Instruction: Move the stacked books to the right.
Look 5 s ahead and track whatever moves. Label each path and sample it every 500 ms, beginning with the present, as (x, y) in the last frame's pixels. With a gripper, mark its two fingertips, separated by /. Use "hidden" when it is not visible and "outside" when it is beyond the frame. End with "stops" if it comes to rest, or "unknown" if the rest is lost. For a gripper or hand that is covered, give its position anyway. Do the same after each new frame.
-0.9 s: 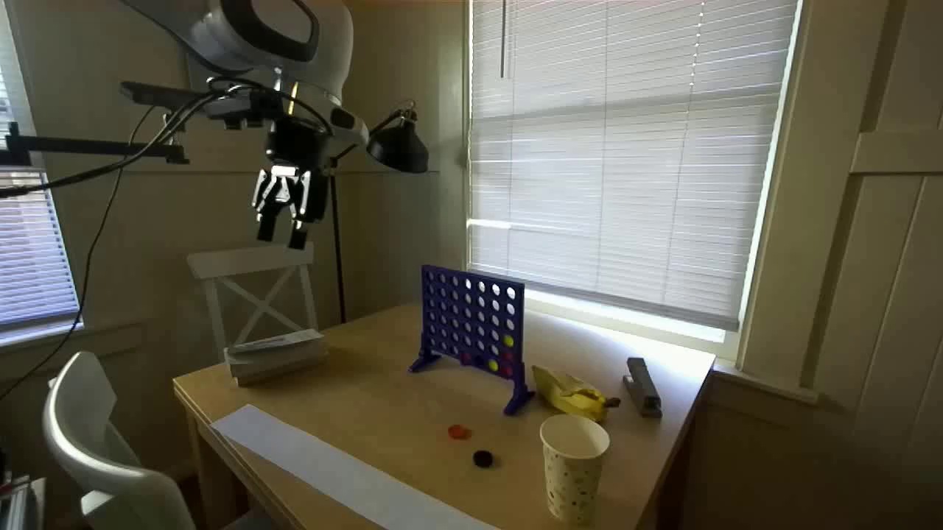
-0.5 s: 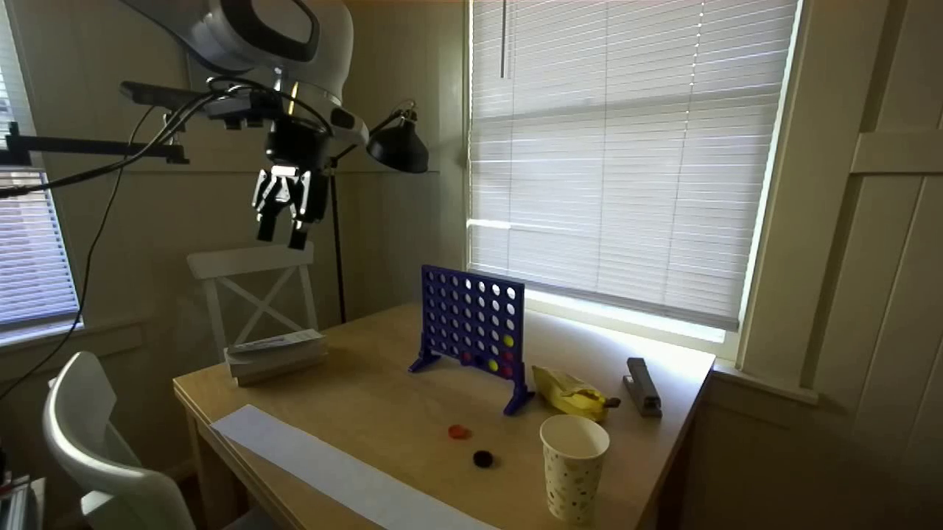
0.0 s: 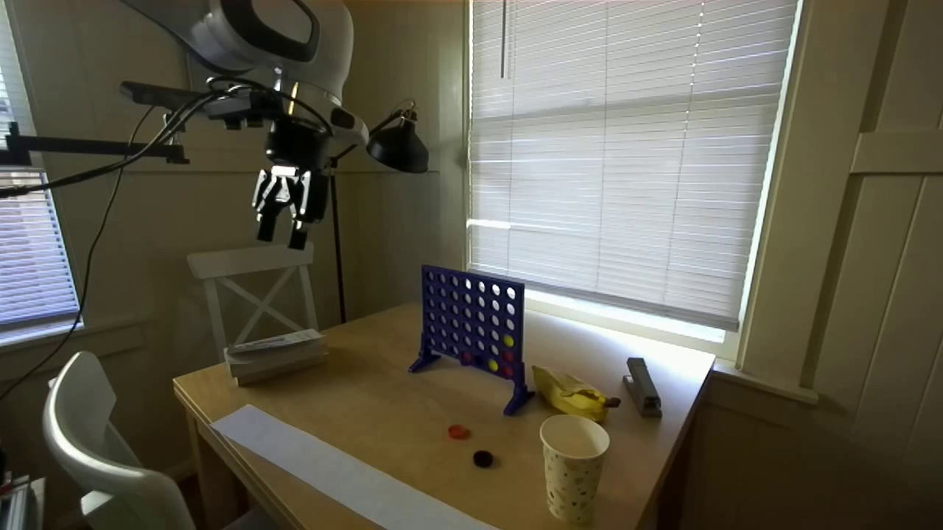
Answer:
gripper: (293, 249)/(265, 241) (284, 258)/(254, 247) (267, 281)/(241, 264) (267, 296)/(243, 278) (268, 308)/(249, 295) (246, 324)/(241, 321) (237, 330)/(236, 330) (245, 345)/(244, 345) (249, 352)/(249, 352) (251, 351)/(250, 351) (248, 343)/(248, 343)

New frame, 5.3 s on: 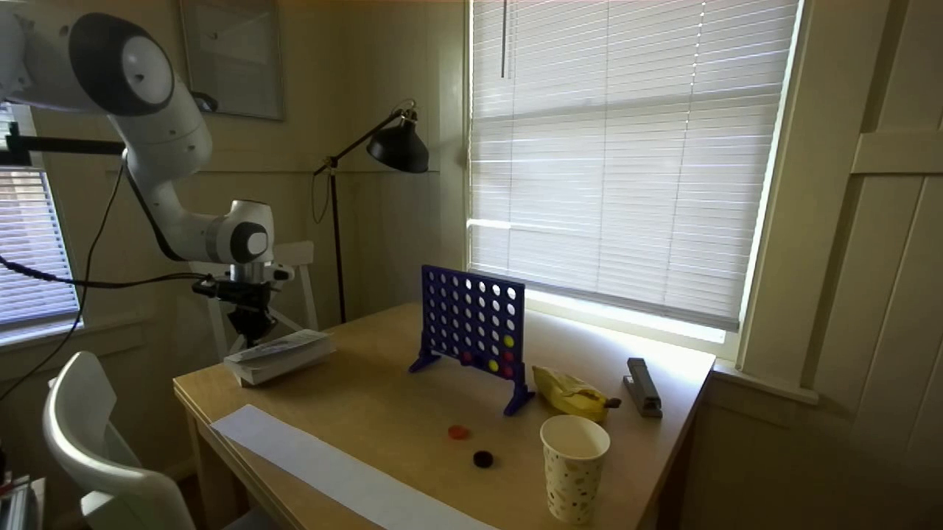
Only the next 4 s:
stacked books: (280, 356) (283, 356) (293, 359) (305, 362) (317, 364) (330, 367) (337, 368) stops
gripper: (252, 352)/(252, 352) (256, 357)/(256, 357) (271, 357)/(271, 357) (283, 361)/(283, 361) (300, 362)/(300, 362) (309, 368)/(309, 368) (304, 325)/(304, 325) (303, 263)/(290, 262) (293, 220)/(271, 222)

